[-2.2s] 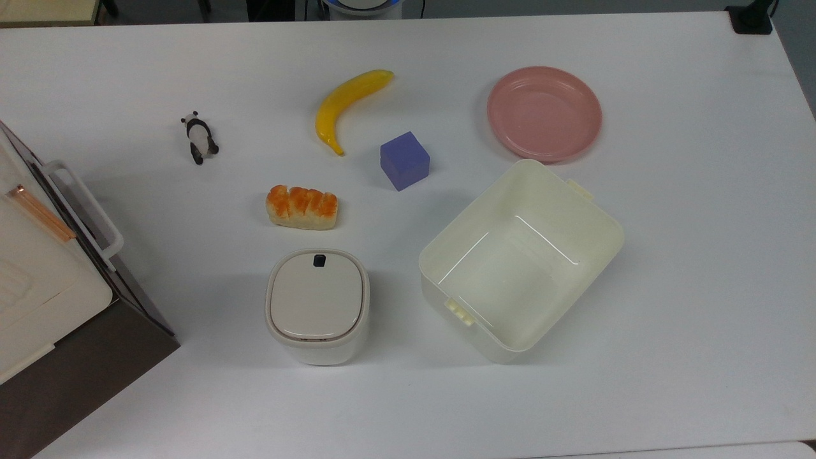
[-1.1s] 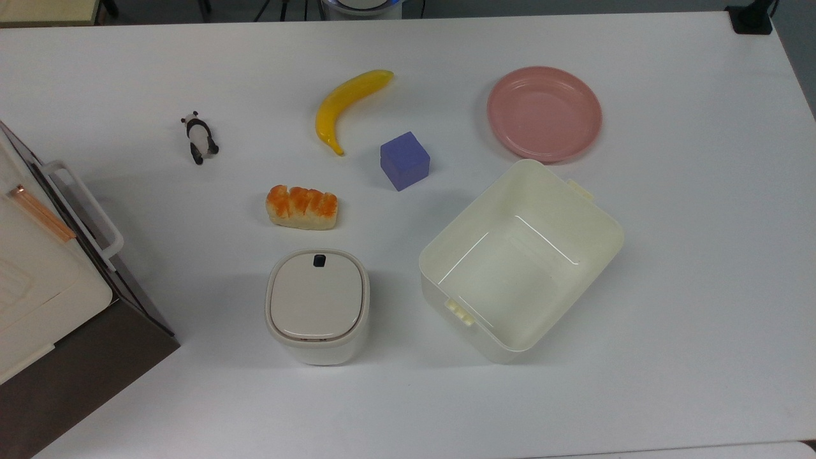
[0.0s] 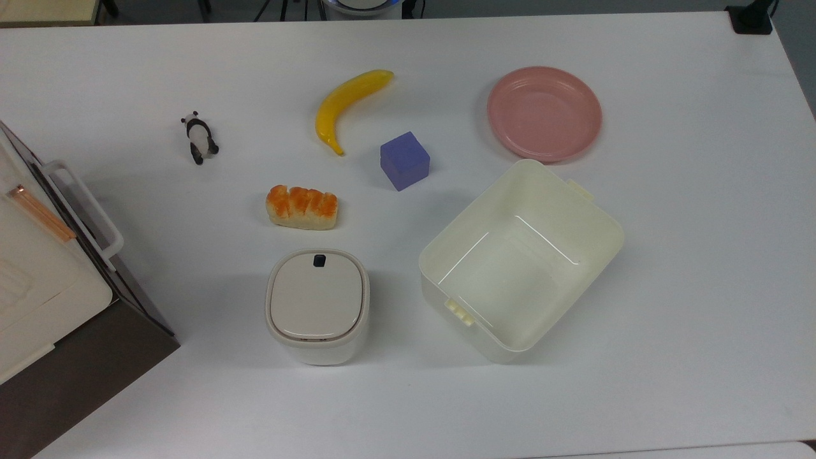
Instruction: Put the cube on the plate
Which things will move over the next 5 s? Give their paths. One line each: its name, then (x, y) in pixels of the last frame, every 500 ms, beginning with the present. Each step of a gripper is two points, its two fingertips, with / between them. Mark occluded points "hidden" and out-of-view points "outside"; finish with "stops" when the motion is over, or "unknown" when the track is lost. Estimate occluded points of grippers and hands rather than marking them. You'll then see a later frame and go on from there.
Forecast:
gripper: outside outside/(291, 1) (215, 0)/(290, 7) outside/(291, 5) (240, 18)/(311, 13) (295, 55)/(360, 44) (332, 95)/(390, 79) (363, 119)/(414, 98) (369, 149)/(413, 127) (375, 155)/(417, 132) (373, 162)/(413, 138)

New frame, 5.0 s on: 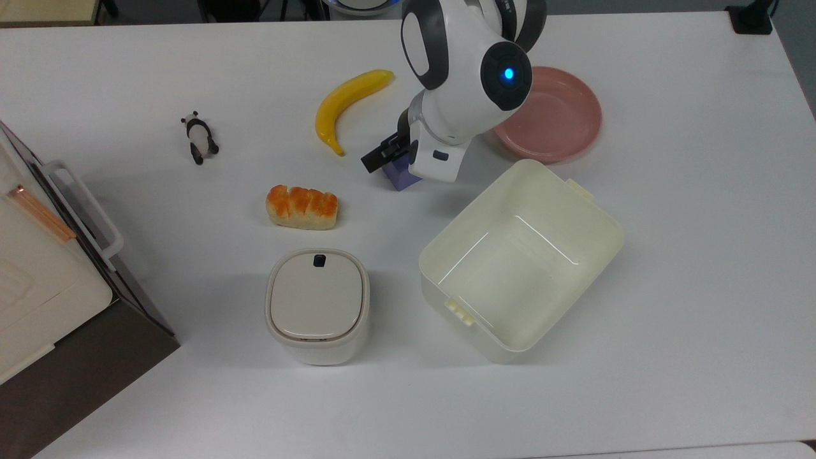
purple cube: (404, 161) (404, 164) (428, 155) (489, 102) (540, 84) (552, 94) (540, 100) stops
gripper: (373, 162)/(413, 137) (384, 159)/(407, 144) (410, 149)/(431, 134) (469, 99)/(486, 82) (523, 81)/(538, 66) (535, 93)/(550, 77) (530, 102)/(557, 74) (518, 107)/(550, 82) (464, 83)/(517, 66) (307, 14)/(382, 15) outside/(284, 4)

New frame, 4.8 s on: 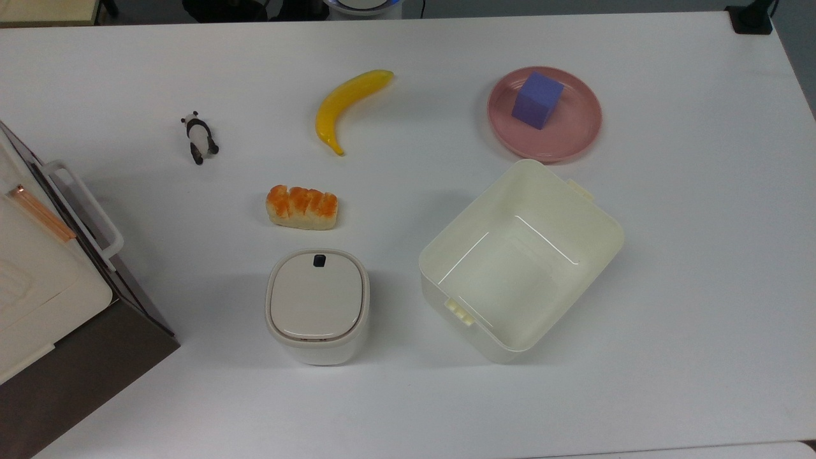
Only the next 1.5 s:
gripper: outside/(312, 6) outside/(277, 3) outside/(250, 3) (204, 9)/(276, 10)

